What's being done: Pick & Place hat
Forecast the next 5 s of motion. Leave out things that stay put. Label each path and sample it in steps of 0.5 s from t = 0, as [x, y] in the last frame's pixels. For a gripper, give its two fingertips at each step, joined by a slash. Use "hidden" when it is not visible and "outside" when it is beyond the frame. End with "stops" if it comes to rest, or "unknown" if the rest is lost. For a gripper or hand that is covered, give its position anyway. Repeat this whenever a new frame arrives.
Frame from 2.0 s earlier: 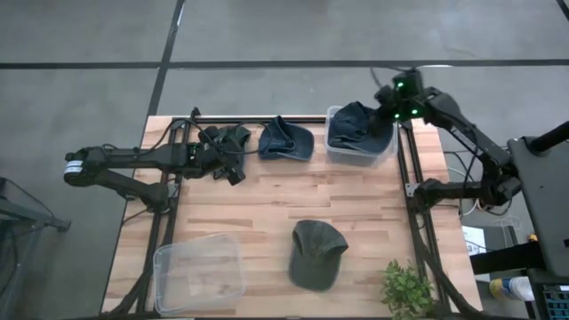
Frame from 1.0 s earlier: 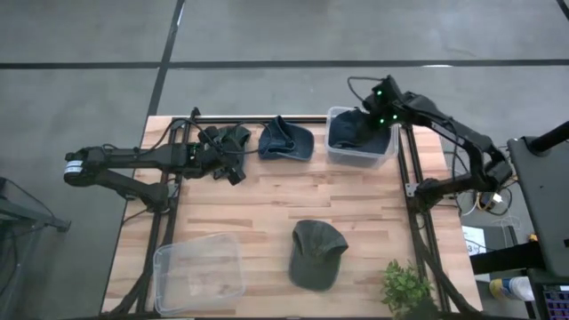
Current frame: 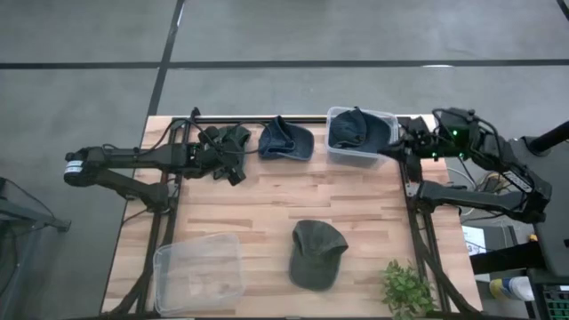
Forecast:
robot's left gripper: [239, 147]/[241, 151] [260, 139]/[263, 143] [289, 136]/[290, 140] [281, 140]/[282, 143] [274, 149]/[276, 152] [279, 146]/[280, 149] stops

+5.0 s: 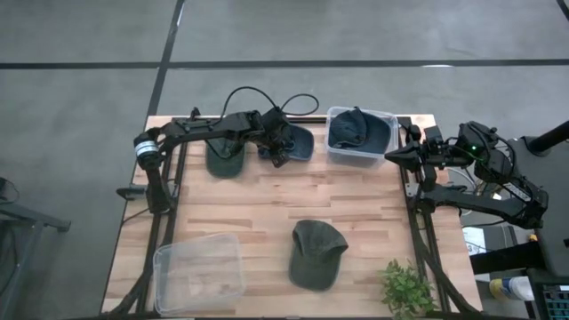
robot's left gripper: [283, 145]/[284, 148] [283, 145]/[284, 148] [284, 145]/[285, 148] [285, 145]/[287, 148] [285, 145]/[287, 148] [289, 141]/[293, 146] [285, 137]/[294, 147] [286, 138]/[294, 148] [283, 150]/[290, 162] stops

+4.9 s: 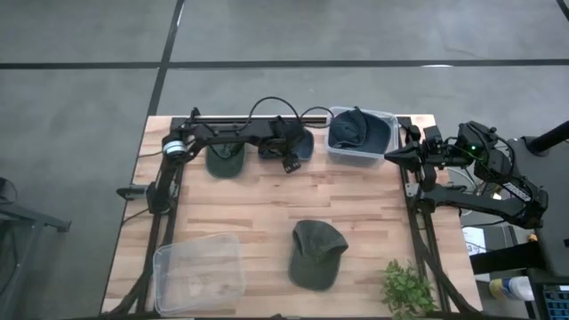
blue denim cap: [285, 140] [285, 141] [284, 143] [281, 126] [275, 113] [275, 107] [293, 104] [310, 101] [344, 102] [361, 108] [363, 119]
robot's left gripper: [287, 145]/[293, 157] [279, 153]/[285, 165] [280, 158]/[284, 166] [280, 151]/[280, 151] [275, 123]/[275, 123] [252, 131]/[252, 131] [254, 138]/[254, 138] [297, 117]/[297, 117] [333, 116]/[333, 116] [343, 123]/[343, 123] [348, 134]/[348, 134]
robot's right gripper: [383, 158]/[383, 158] [383, 158]/[383, 158] [383, 158]/[383, 158] [383, 158]/[383, 158] [383, 158]/[383, 158] [383, 158]/[383, 158] [383, 158]/[383, 158] [380, 158]/[380, 158] [382, 158]/[382, 158] [417, 167]/[417, 167] [407, 170]/[407, 170]

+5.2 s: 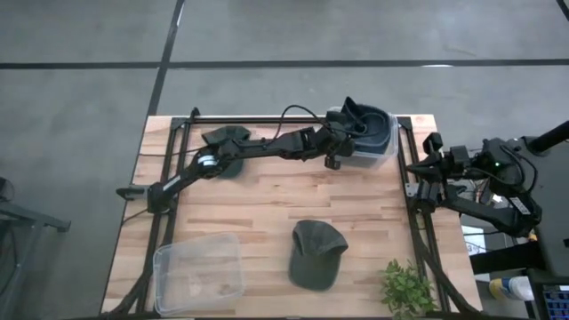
blue denim cap: [364, 123] [364, 123] [364, 123] [365, 118] [366, 109] [364, 107] [359, 103] stops
robot's left gripper: [348, 136]/[348, 136] [349, 139]/[349, 139] [349, 136]/[349, 137] [344, 129]/[344, 129] [351, 123]/[351, 123] [347, 120]/[347, 120] [342, 117]/[342, 117] stops
robot's right gripper: [404, 170]/[404, 170] [404, 170]/[404, 170] [404, 170]/[404, 170] [406, 168]/[406, 168] [410, 157]/[410, 157] [386, 155]/[386, 155] [388, 158]/[385, 151] [387, 141]/[390, 133] [389, 122]/[395, 119] [380, 117]/[386, 116] [370, 115]/[377, 116]

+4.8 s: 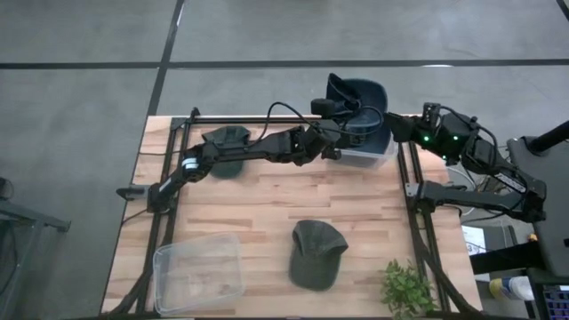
blue denim cap: [356, 102] [357, 104] [357, 105] [357, 106] [357, 107] [358, 107] [358, 107] [359, 106] [366, 108] [362, 137] [357, 149]
robot's left gripper: [340, 116]/[340, 116] [341, 118]/[341, 118] [341, 118]/[341, 118] [341, 118]/[341, 119] [340, 118]/[341, 118] [341, 118]/[341, 119] [341, 118]/[342, 119] [330, 107]/[333, 115] [309, 120]/[312, 129] [283, 121]/[287, 129] [276, 121]/[280, 129]
robot's right gripper: [379, 114]/[385, 114] [359, 111]/[366, 111] [365, 110]/[366, 109] [367, 109]/[367, 109] [368, 109]/[368, 108] [368, 108]/[368, 108] [368, 108]/[368, 108] [368, 108]/[369, 108] [381, 105]/[381, 105] [372, 132]/[372, 132] [375, 152]/[375, 152]

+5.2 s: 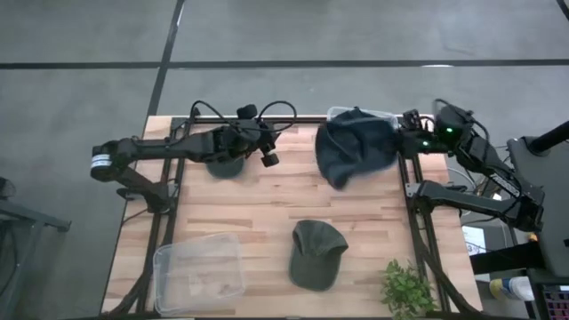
blue denim cap: [356, 148] [359, 127] [358, 128] [358, 128] [359, 129] [359, 129] stops
robot's right gripper: [368, 143]/[368, 143] [366, 123]/[366, 123] [364, 127]/[364, 127] [365, 130]/[368, 130] [379, 123]/[386, 121] [372, 125]/[374, 124] [369, 137]/[369, 137] [366, 115]/[366, 115] [351, 122]/[351, 122] stops

